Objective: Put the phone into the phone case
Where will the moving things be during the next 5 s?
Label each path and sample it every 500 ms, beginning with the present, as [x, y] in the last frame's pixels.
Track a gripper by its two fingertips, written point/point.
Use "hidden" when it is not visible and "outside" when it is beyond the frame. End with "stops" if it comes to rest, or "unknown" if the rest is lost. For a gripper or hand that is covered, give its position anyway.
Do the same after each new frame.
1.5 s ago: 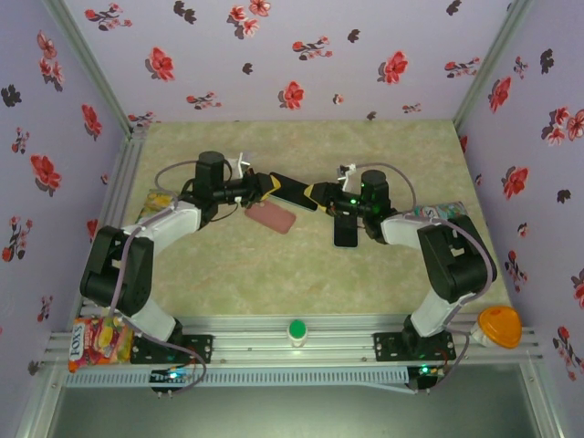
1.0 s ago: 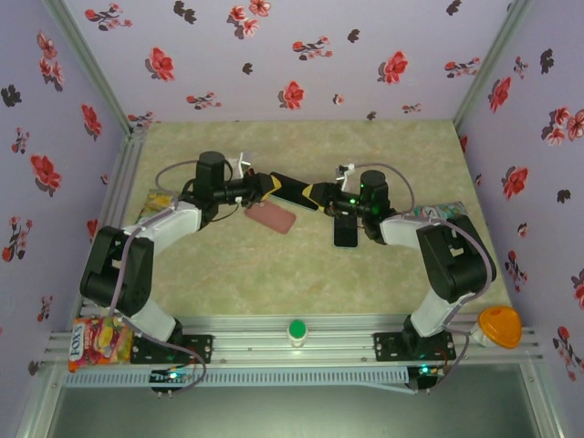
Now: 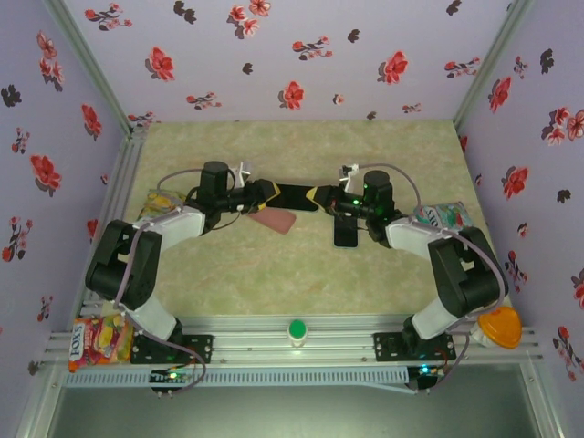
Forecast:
black smartphone: [292, 197] [288, 202] [284, 208] [281, 209] [281, 208] [286, 216] [290, 223] [288, 223] [286, 222] [283, 222] [280, 222]
pink phone case: [270, 215] [270, 215] [270, 215] [270, 215] [272, 216] [279, 221] [285, 227] stops
robot's left gripper: [274, 197]/[280, 191] [248, 195]/[253, 187] [239, 192]/[245, 185] [240, 197]/[246, 190] [248, 203]/[255, 197] [254, 214]/[261, 208] [258, 222]/[265, 216] [259, 215]/[266, 209] stops
robot's right gripper: [308, 196]/[309, 197] [310, 198]/[310, 199] [304, 204]/[305, 205] [293, 205]/[294, 206] [291, 204]/[292, 205] [297, 213]/[298, 214] [302, 220]/[304, 221] [300, 220]/[301, 221] [297, 220]/[299, 221] [295, 220]/[296, 221] [292, 219]/[293, 220]

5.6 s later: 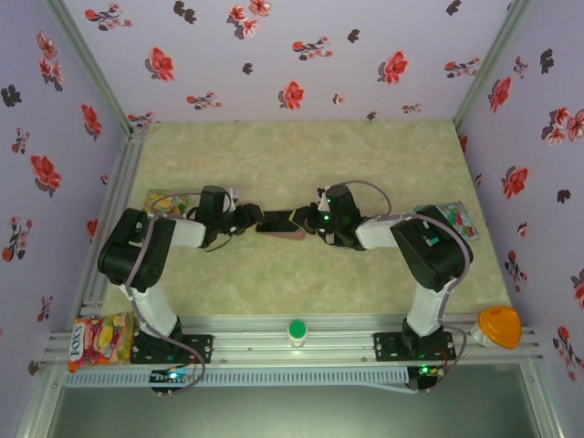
black smartphone: [278, 222] [278, 222] [278, 221] [277, 221] [278, 224] [280, 226] [282, 228] [284, 230] stops
robot's right gripper: [292, 219]/[293, 221] [291, 220]/[292, 221] [290, 219]/[292, 220] [289, 217]/[290, 219] [291, 224]/[297, 228] [287, 224]/[298, 230] [286, 227]/[303, 234] [285, 231]/[306, 237] stops

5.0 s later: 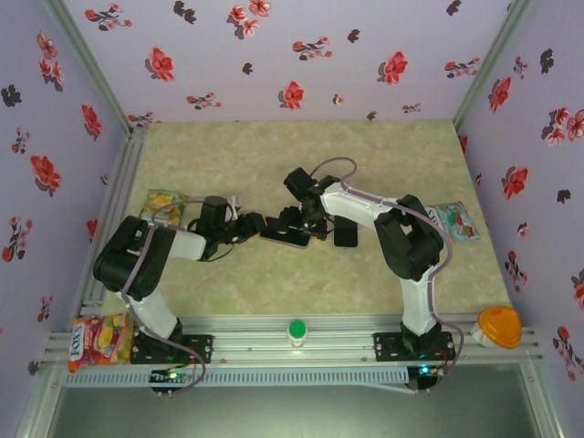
robot's left gripper: [260, 227]/[267, 222] [255, 224]/[263, 219] [255, 216]/[263, 212] [255, 219]/[264, 214] [255, 221]/[264, 216] [255, 221]/[264, 216] [256, 221]/[264, 216] [258, 224]/[267, 219] stops
robot's right gripper: [285, 232]/[311, 238] [285, 223]/[311, 229] [304, 236]/[306, 237] [305, 241]/[306, 241] [306, 244]/[307, 244] stops

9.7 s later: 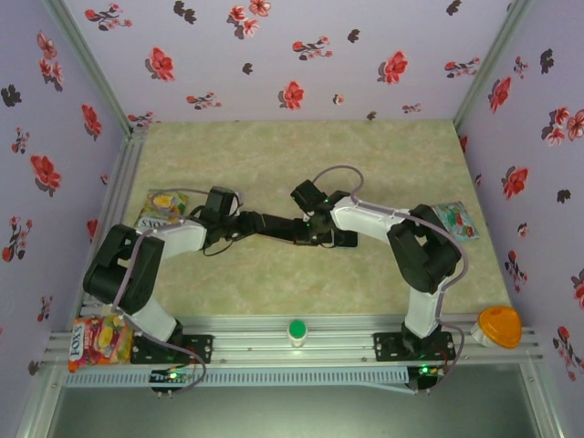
black smartphone: [280, 228] [280, 228] [280, 228] [280, 228] [280, 228] [280, 228] [280, 228] [280, 228] [275, 241] stops
pink phone case: [280, 229] [280, 229] [280, 229] [280, 229] [280, 229] [280, 229] [280, 229] [280, 229] [275, 242] stops
robot's right gripper: [303, 242]/[303, 242] [300, 240]/[301, 240] [300, 243]/[300, 244] [298, 245]/[299, 245] [298, 244]/[298, 244] [299, 220]/[300, 220] [302, 213]/[303, 213] [303, 219]/[304, 220] [299, 240]/[300, 240] [305, 237]/[305, 237] [304, 231]/[304, 231]

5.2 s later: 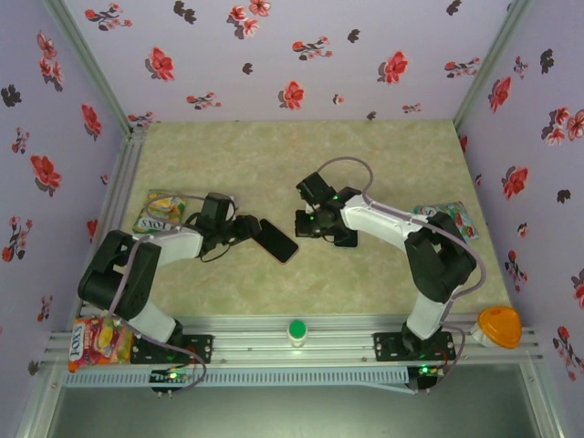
robot's left gripper: [250, 231]/[259, 226] [250, 230]/[259, 226] [250, 230]/[259, 226] [250, 230]/[259, 226] [251, 230]/[259, 226] [251, 229]/[259, 225] [247, 230]/[256, 225] [249, 244]/[258, 240] [257, 249]/[266, 245] [259, 247]/[268, 242] [262, 245]/[271, 240]
robot's right gripper: [302, 233]/[302, 233] [297, 240]/[297, 240] [296, 246]/[297, 246] [296, 249]/[297, 249] [295, 251]/[296, 251] [294, 250]/[295, 250] [286, 242]/[292, 243] [279, 224]/[287, 224] [277, 226]/[285, 226] [279, 231]/[286, 231] [285, 232]/[291, 233]

